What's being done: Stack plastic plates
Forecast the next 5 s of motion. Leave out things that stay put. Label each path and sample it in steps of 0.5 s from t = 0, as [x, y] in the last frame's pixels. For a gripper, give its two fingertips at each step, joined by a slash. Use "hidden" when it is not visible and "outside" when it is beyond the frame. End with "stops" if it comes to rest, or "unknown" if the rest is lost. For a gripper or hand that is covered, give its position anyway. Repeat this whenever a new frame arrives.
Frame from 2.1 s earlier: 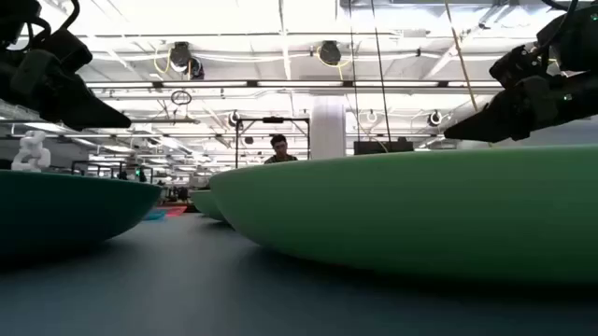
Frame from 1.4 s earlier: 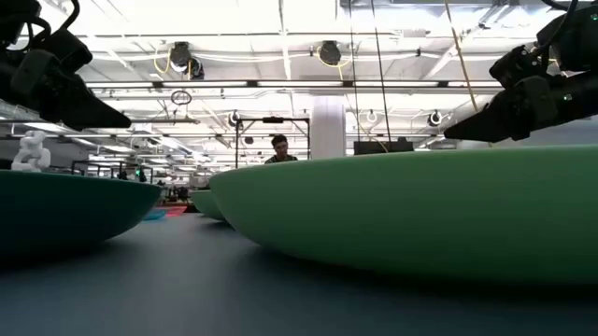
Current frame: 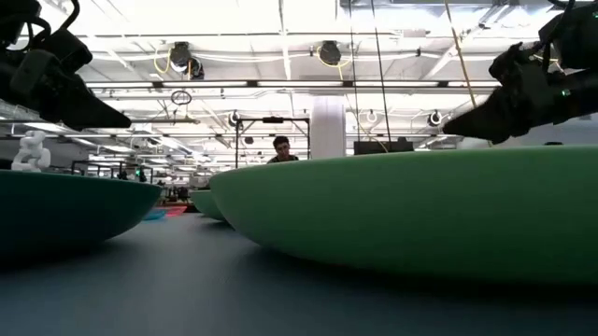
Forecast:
robot's left gripper: [130, 123]/[129, 122] [143, 72]/[142, 67] [144, 36]/[143, 28] [183, 40]/[184, 32] [214, 74]/[220, 66] [226, 131]/[236, 124] [234, 151]/[244, 145] [237, 150]/[243, 147] [234, 153]/[249, 145] [240, 180]/[261, 171] [244, 178]/[264, 170]
robot's right gripper: [448, 134]/[446, 137] [440, 105]/[440, 112] [442, 46]/[439, 56] [429, 7]/[426, 17] [425, 15]/[422, 24] stops

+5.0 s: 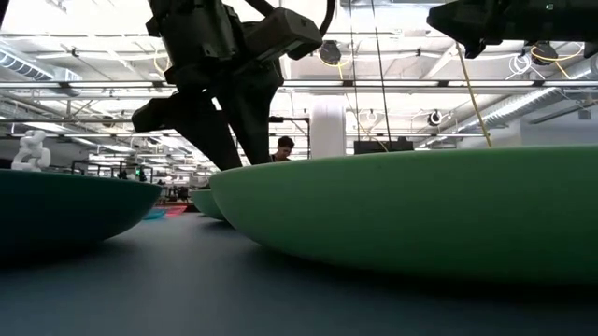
light green plastic plate: [437, 213] [437, 213] [437, 213] [437, 213] [437, 213] [438, 213] [438, 213] [425, 165] [350, 68] [283, 143] [276, 158]
robot's left gripper: [244, 178]/[264, 170] [245, 177]/[266, 169] [248, 176]/[269, 168] [248, 190]/[269, 183] [251, 191]/[272, 184] [253, 197]/[274, 189] [264, 201]/[273, 198] [273, 164]/[274, 164] [247, 84]/[247, 83] [231, 122]/[232, 122] [226, 127]/[228, 127]

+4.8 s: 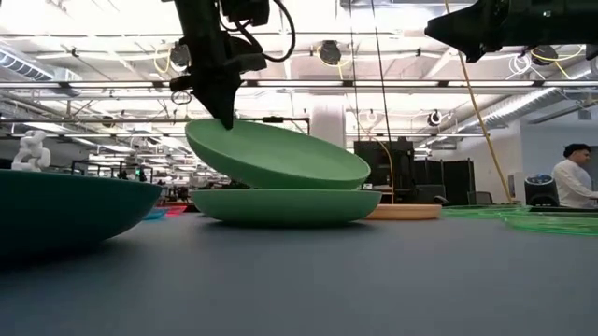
light green plastic plate: [278, 157] [274, 161] [283, 188] [285, 194] stops
dark teal plastic plate: [47, 214] [47, 214] [47, 214] [47, 214] [47, 214] [47, 214] [47, 214] [48, 214] [49, 214] [55, 213] [67, 213]
robot's left gripper: [227, 127]/[228, 127] [227, 127]/[228, 127] [225, 127]/[232, 126] [226, 120]/[233, 118] [219, 72]/[215, 63] [43, 109]/[15, 104] [34, 173]/[9, 180] [71, 185]/[52, 192] [100, 185]/[85, 192] [97, 211]/[80, 215] [99, 211]/[95, 211]

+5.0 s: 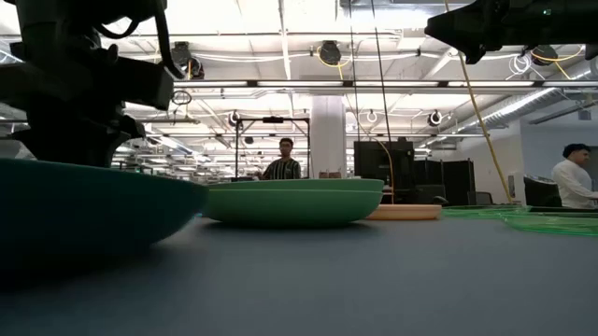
dark teal plastic plate: [67, 213] [89, 184] [126, 54] [244, 72] [295, 126] [289, 169] [287, 179] stops
robot's left gripper: [99, 211]/[95, 211] [122, 156]/[121, 156] [222, 41]/[222, 40] [257, 75]/[257, 75] [260, 118]/[260, 118] [262, 147]/[263, 147] [262, 148]/[264, 148] [277, 120]/[277, 120] [257, 120]/[257, 120] [216, 66]/[216, 65] [178, 49]/[179, 49]
robot's right gripper: [425, 23]/[423, 29] [425, 23]/[423, 29] [425, 24]/[423, 30] [425, 24]/[423, 30] [425, 30]/[423, 35] [423, 39]/[422, 44] [423, 39]/[422, 44] [422, 46]/[422, 52] [400, 51]/[402, 57] [354, 71]/[359, 74] [300, 93]/[305, 96]

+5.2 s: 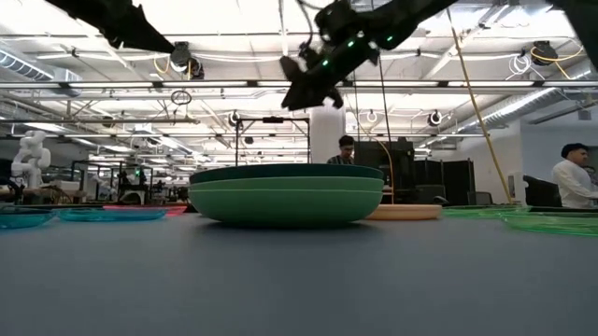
robot's left gripper: [173, 50]/[173, 49] [173, 50]/[173, 50] [173, 50]/[174, 50] [173, 50]/[173, 50] [174, 48]/[174, 48] [176, 43]/[176, 43] [175, 45]/[176, 45] [179, 30]/[180, 29] [181, 18]/[182, 17] [180, 23]/[181, 22] [180, 25]/[181, 25]
robot's right gripper: [285, 106]/[291, 109] [290, 172]/[298, 174] [285, 178]/[297, 183] [285, 192]/[298, 196] [285, 196]/[295, 201] [295, 196]/[295, 197] [273, 163]/[273, 163] [235, 141]/[235, 141] [251, 136]/[251, 136] [290, 184]/[290, 184] [286, 189]/[299, 193]

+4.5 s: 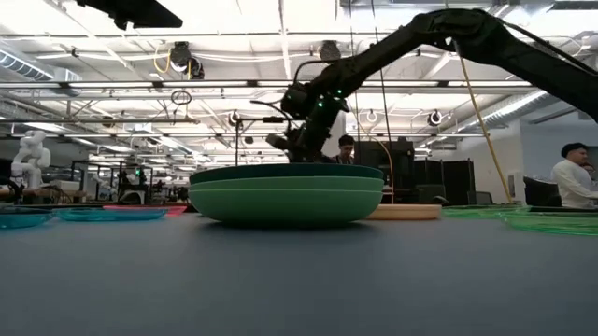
small gray plastic plate: hidden hidden hidden hidden hidden hidden [275, 143] [293, 161] hidden hidden hidden
robot's left gripper: [180, 23]/[181, 22] [180, 25]/[181, 25] [180, 26]/[181, 26] [180, 26]/[181, 26] [180, 26]/[181, 26] [180, 27]/[181, 26] [180, 28]/[180, 27] [179, 29]/[180, 28] [179, 30]/[180, 29] [177, 36]/[178, 36] [176, 40]/[177, 39]
robot's right gripper: [290, 184]/[290, 184] [286, 189]/[299, 193] [283, 207]/[297, 212] [281, 209]/[292, 213] [278, 206]/[279, 207] [284, 159]/[285, 159] [302, 141]/[303, 142] [310, 160]/[311, 160] [308, 159]/[315, 162] [346, 161]/[351, 159] [364, 150]/[369, 147]

